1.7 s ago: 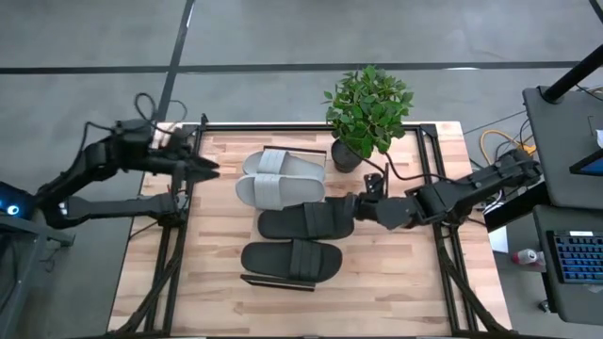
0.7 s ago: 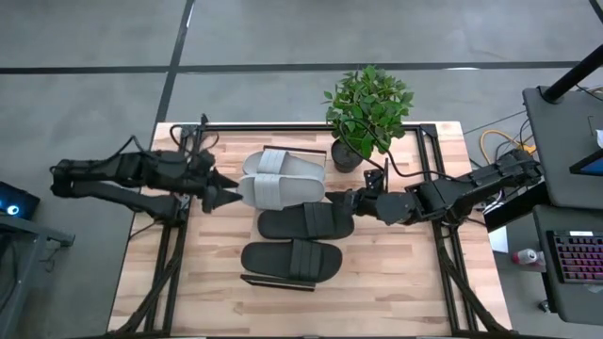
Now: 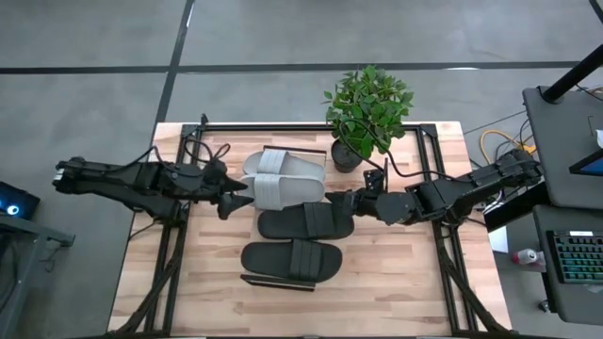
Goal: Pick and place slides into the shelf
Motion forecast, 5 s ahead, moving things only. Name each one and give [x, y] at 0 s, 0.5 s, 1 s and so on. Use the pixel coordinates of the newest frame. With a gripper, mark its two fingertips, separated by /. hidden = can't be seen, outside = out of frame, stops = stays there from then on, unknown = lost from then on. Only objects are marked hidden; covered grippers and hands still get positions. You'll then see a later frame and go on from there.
light gray slide sandal: [280, 191] [280, 191] [280, 191] [280, 192] [278, 193] [275, 196] [272, 198] stops
robot's left gripper: [247, 187]/[252, 199] [254, 189]/[260, 202] [259, 190]/[265, 202] [262, 196]/[262, 197] [258, 196]/[258, 197] [256, 203]/[256, 203] [253, 203]/[253, 203] [250, 204]/[250, 204] [249, 205]/[249, 205] [248, 203]/[249, 203] [244, 204]/[250, 204]

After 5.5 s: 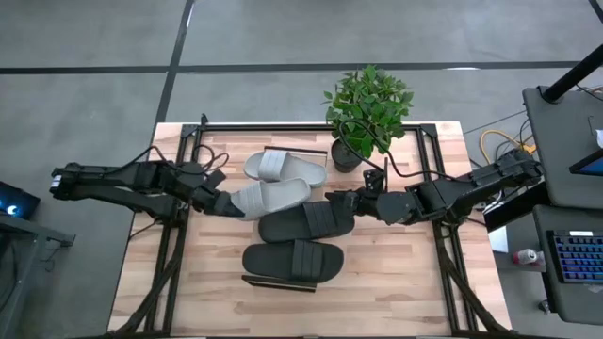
robot's left gripper: [237, 214]/[244, 215] [233, 198]/[236, 201] [231, 158]/[229, 176] [213, 149]/[213, 150] [207, 155]/[207, 155] [213, 175]/[213, 175] [219, 190]/[219, 190] [225, 194]/[225, 194] [224, 195]/[224, 195] [224, 195]/[224, 195] [221, 190]/[221, 190]
robot's right gripper: [326, 193]/[333, 192] [324, 192]/[331, 191] [323, 184]/[326, 174] [325, 188]/[326, 183] [333, 185]/[333, 185] [336, 184]/[336, 184] [336, 188]/[336, 188] [337, 188]/[337, 188] [332, 197]/[332, 197] [325, 208]/[325, 208] [360, 197]/[360, 197]

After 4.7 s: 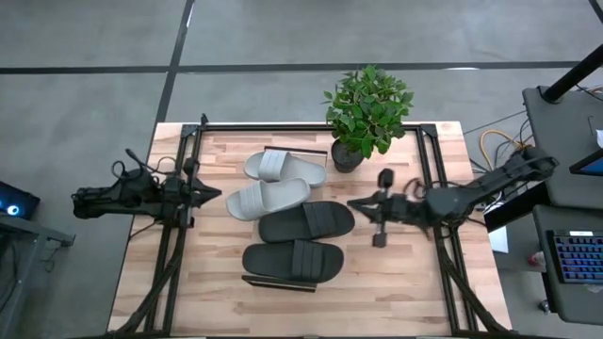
robot's right gripper: [344, 202]/[344, 202] [362, 187]/[362, 187] [377, 180]/[377, 180] [373, 184]/[373, 184] [369, 190]/[369, 190] [373, 185]/[373, 185] [382, 183]/[382, 183] [380, 195]/[380, 195] stops

